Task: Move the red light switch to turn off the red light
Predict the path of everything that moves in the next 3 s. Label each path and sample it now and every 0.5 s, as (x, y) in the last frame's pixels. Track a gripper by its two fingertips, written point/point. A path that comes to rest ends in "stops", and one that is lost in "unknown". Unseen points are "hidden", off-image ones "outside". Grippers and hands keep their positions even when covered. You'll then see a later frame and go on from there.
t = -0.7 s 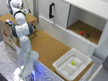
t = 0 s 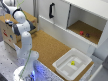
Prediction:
gripper: (11, 15)/(5, 16) (9, 15)/(3, 15) (8, 15)/(3, 15) (6, 16)/(6, 16) (7, 17)/(7, 17) (6, 16)/(6, 16) (9, 14)/(6, 14)

